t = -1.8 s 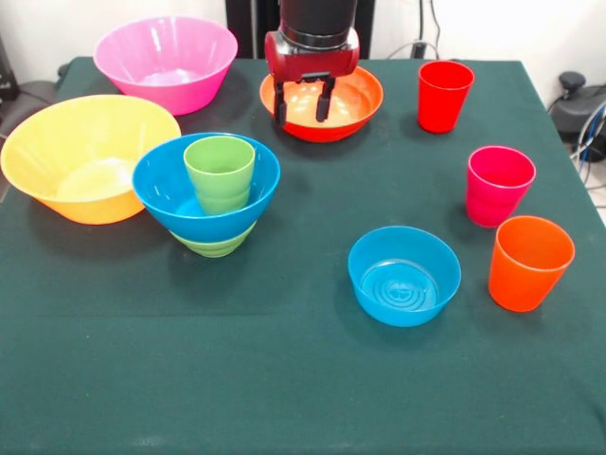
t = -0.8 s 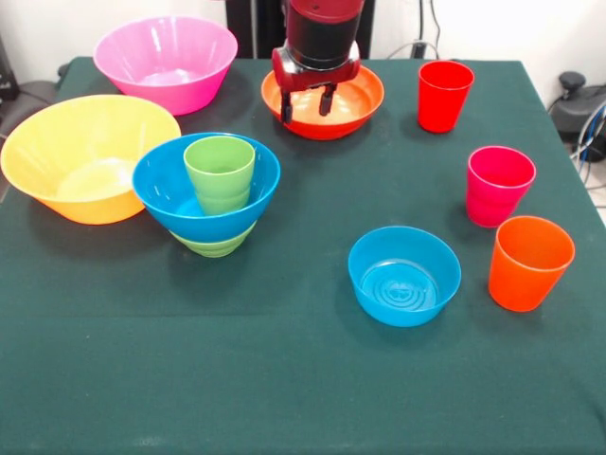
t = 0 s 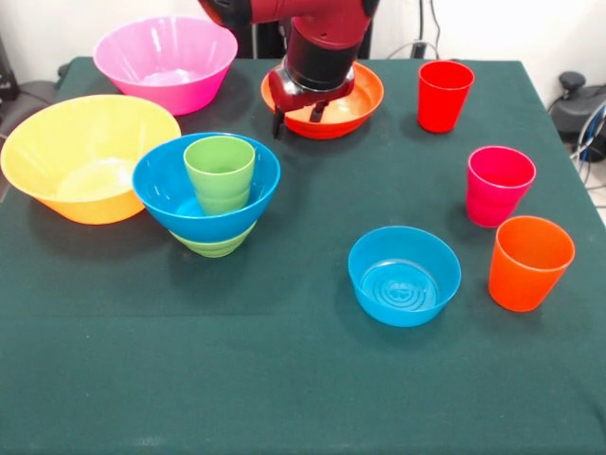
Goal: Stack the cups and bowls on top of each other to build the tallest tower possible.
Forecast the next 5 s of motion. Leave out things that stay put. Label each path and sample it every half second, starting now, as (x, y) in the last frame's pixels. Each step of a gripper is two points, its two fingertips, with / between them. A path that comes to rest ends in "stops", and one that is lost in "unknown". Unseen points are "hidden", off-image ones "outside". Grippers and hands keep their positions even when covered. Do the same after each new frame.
orange bowl: (322, 97) (318, 95) (318, 96) (321, 99) (322, 106) (326, 128) (325, 134) (327, 133) (328, 131) (318, 128) (298, 116)
gripper: (313, 128)/(287, 136) (315, 135)/(289, 142) (305, 131)/(294, 134) (303, 130)/(295, 132) (303, 138)/(296, 140) (289, 163)/(283, 165) (287, 167)/(282, 169) (287, 166)/(282, 168) (285, 158)/(280, 160) (271, 144)/(266, 145) (247, 111)/(247, 111)

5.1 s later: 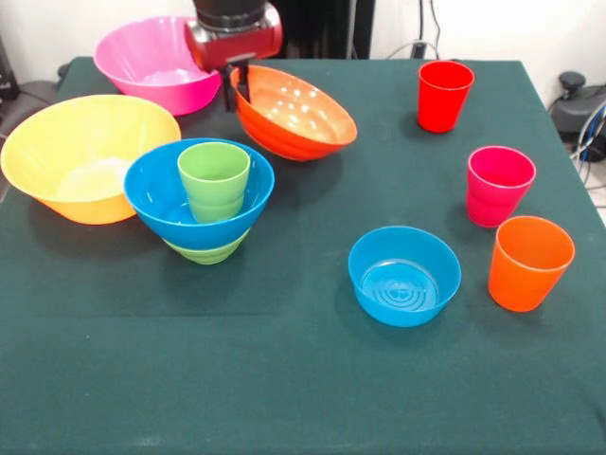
orange bowl: (294, 113) (272, 93) (247, 64) (226, 72) (222, 79) (224, 83) (218, 105) (212, 121) (207, 122) (220, 131) (222, 130)
gripper: (244, 108)/(244, 108) (215, 82)/(215, 82) (185, 54)/(185, 54) (156, 61)/(156, 61) (149, 70)/(149, 70) (149, 71)/(149, 71) (142, 100)/(142, 100) (137, 119)/(137, 119) (133, 120)/(133, 120) (152, 135)/(152, 135) (152, 139)/(152, 139)

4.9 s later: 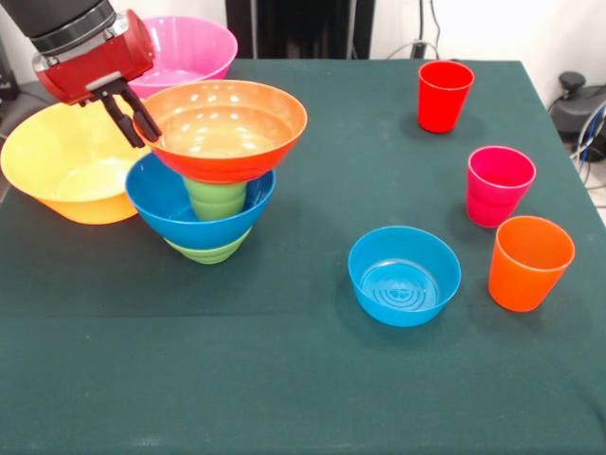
orange bowl: (222, 130) (222, 130) (218, 131) (217, 131) (215, 131) (213, 131) (211, 131) stops
gripper: (151, 139)/(151, 139) (152, 139)/(152, 139) (148, 143)/(148, 143) (147, 148)/(147, 148) (145, 147)/(145, 147) (143, 147)/(143, 147) (141, 148)/(141, 148) stops

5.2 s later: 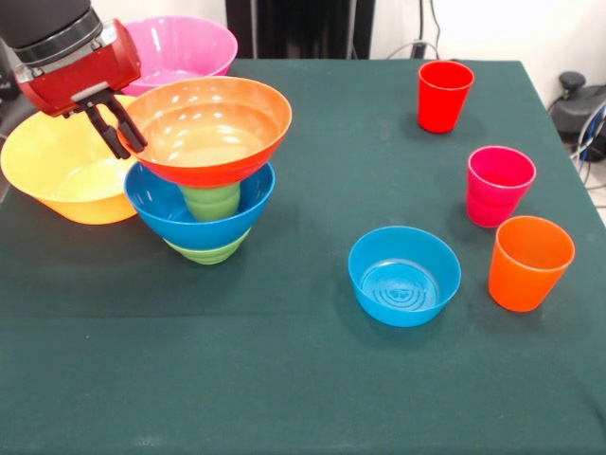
orange bowl: (206, 131) (205, 130) (204, 130) (199, 131) (198, 131) (197, 131) (196, 131) (196, 131) (196, 131) (186, 128) (164, 124)
green cup: (209, 181) (209, 181) (209, 181) (208, 181) (207, 181) (208, 180) (208, 180) (208, 180) (208, 180) (205, 179) (197, 176)
gripper: (137, 150)/(137, 150) (137, 147)/(137, 147) (135, 145)/(135, 145) (130, 148)/(130, 148) (130, 148)/(130, 148) (131, 154)/(131, 154) (130, 154)/(130, 154) (130, 155)/(130, 155) (130, 155)/(130, 155) (133, 155)/(124, 159) (139, 173)/(104, 187)

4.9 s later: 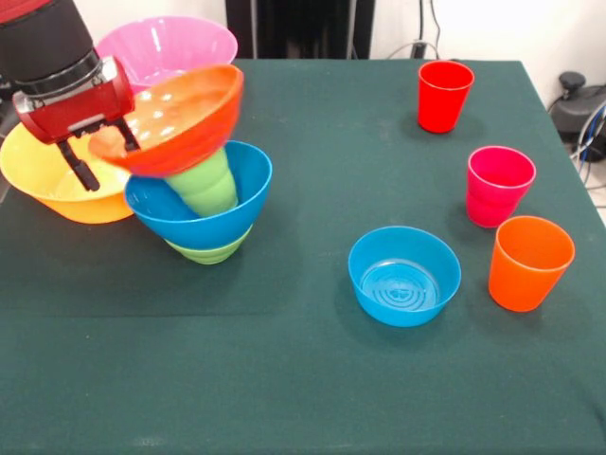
orange bowl: (168, 122) (157, 126) stops
gripper: (142, 166)/(107, 181) (138, 175)/(103, 189) (138, 176)/(103, 189) (132, 173)/(96, 187) (115, 152)/(76, 164) (125, 128)/(85, 140) (159, 126)/(120, 138) (170, 137)/(132, 150) (168, 111)/(128, 124) (162, 40)/(118, 51) outside

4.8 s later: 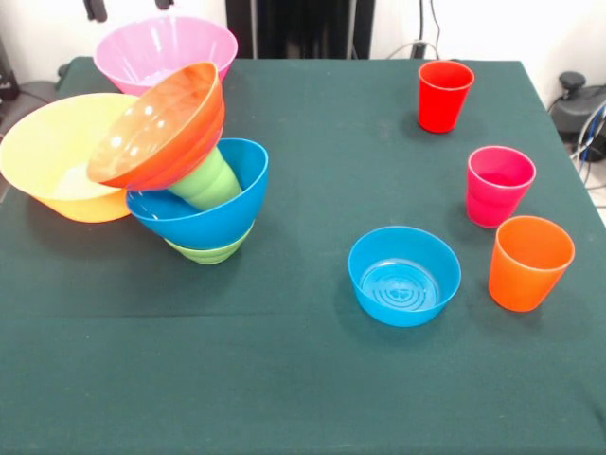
gripper: (164, 3)/(115, 12) outside outside outside (348, 57)/(305, 67) (353, 113)/(313, 123) (338, 137)/(299, 146) (318, 135)/(279, 143) (320, 107)/(277, 113) (344, 97)/(301, 103) (342, 105)/(300, 110)

